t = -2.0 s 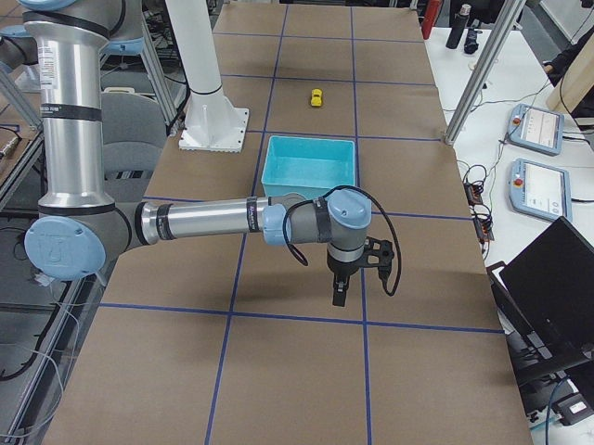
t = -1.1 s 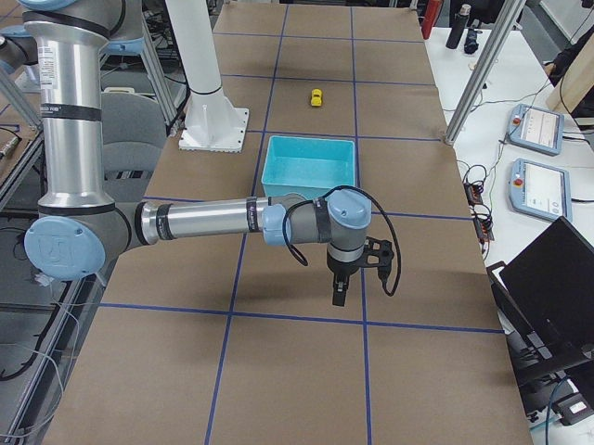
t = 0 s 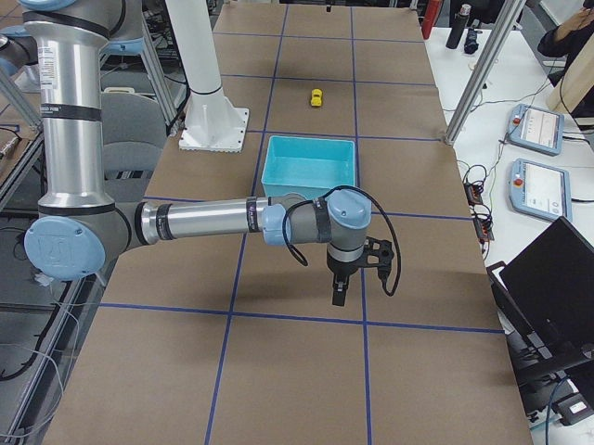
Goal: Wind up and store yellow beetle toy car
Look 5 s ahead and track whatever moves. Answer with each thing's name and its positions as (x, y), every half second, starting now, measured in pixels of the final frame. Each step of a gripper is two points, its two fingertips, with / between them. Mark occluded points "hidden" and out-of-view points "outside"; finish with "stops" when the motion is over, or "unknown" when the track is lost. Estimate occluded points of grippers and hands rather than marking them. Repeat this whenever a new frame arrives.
robot's left gripper: (330, 10)/(326, 17) (330, 24)/(323, 30) (331, 47)/(320, 54) (333, 60)/(318, 67) (332, 78)/(313, 80) (333, 91)/(314, 90) (321, 101)/(303, 99) (319, 102)/(301, 101) (320, 104)/(303, 102) stops

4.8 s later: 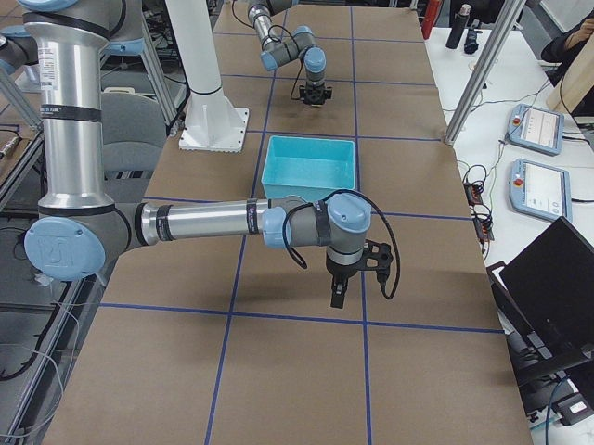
yellow beetle toy car: (316, 97) (321, 94) (326, 90) (329, 85) (329, 83) (326, 82) (323, 80) (321, 79) stops
robot's left gripper: (322, 104)/(306, 103) (321, 104)/(309, 103) (328, 97)/(318, 97) (335, 89)/(325, 90) (331, 90)/(321, 90) (325, 87)/(315, 86) stops

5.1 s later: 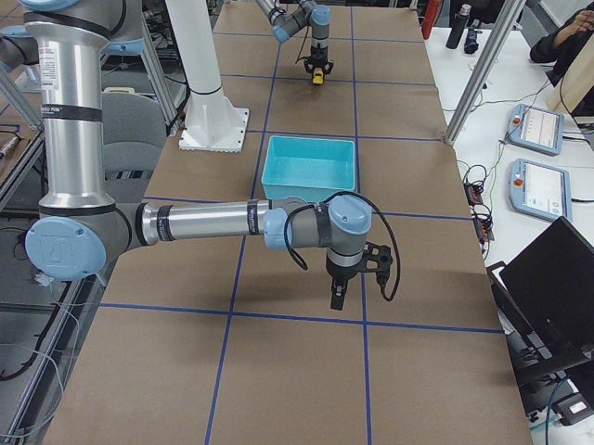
yellow beetle toy car: (317, 76) (317, 73) (317, 71) (316, 68) (316, 67) (316, 65) (316, 63) (316, 61) (315, 67) (311, 79) (299, 108)
robot's left gripper: (320, 84)/(311, 83) (320, 82)/(311, 81) (320, 79)/(311, 79) (320, 77)/(311, 76) (319, 75)/(310, 74) (319, 73)/(310, 72) (318, 72)/(309, 71) (319, 70)/(310, 69) (319, 69)/(310, 68) (324, 66)/(308, 64) (325, 65)/(309, 64)

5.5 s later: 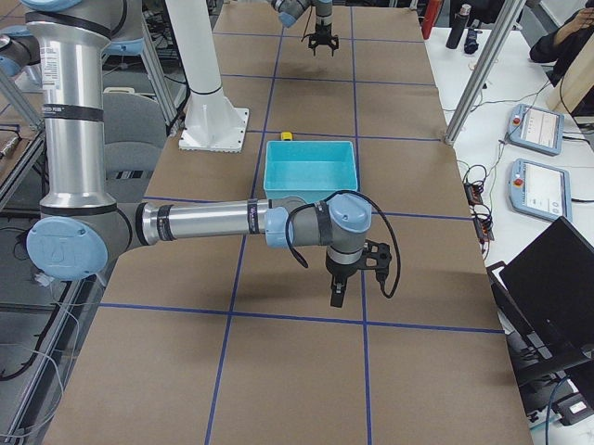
robot's left gripper: (329, 61)/(312, 60) (338, 43)/(321, 45) (341, 27)/(329, 34) (339, 12)/(333, 18) outside/(334, 4) outside stops
robot's right gripper: (339, 273)/(335, 304) (348, 264)/(346, 294) (353, 224)/(355, 251) (334, 166)/(342, 190) (317, 116)/(332, 134) (285, 106)/(307, 116) (273, 116)/(296, 117) (274, 123)/(296, 121) (275, 129)/(296, 127) (276, 135)/(297, 132) (278, 137)/(299, 135)

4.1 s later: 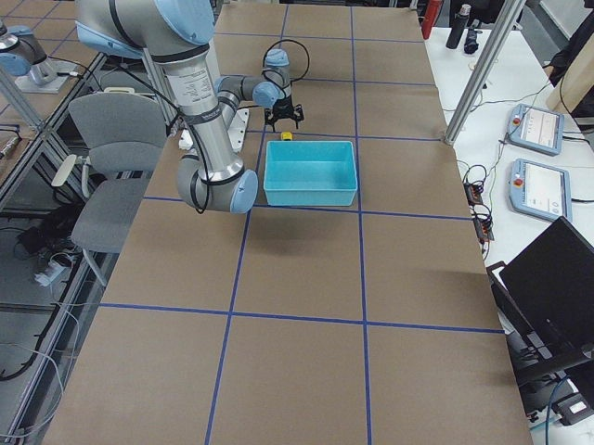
yellow beetle toy car: (286, 140) (286, 140) (286, 139) (286, 137) (287, 135) (297, 125) (319, 106) (323, 123) (322, 152) (317, 165) (311, 172)
robot's right gripper: (275, 131)/(296, 128) (277, 135)/(297, 133) (279, 137)/(299, 135) (278, 138)/(297, 137) (281, 139)/(293, 138) (285, 122)/(295, 121) (312, 99)/(322, 98) (319, 123)/(331, 121) (316, 151)/(327, 150) (307, 167)/(318, 166) (303, 170)/(314, 169)

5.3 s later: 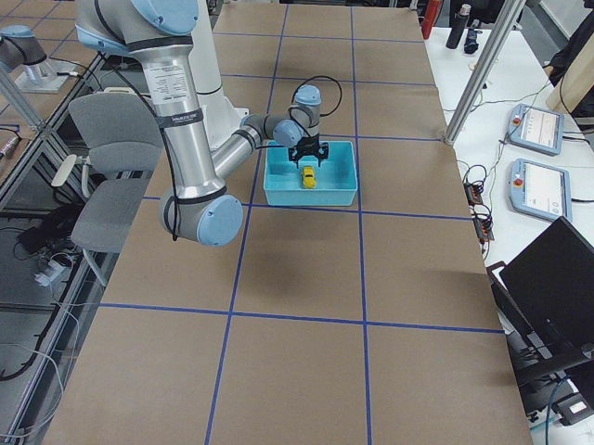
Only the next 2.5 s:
robot's right gripper: (300, 168)/(317, 167) (306, 145)/(330, 146) (337, 136)/(357, 149) (365, 203)/(375, 227) (357, 265)/(363, 295) (348, 276)/(352, 307)

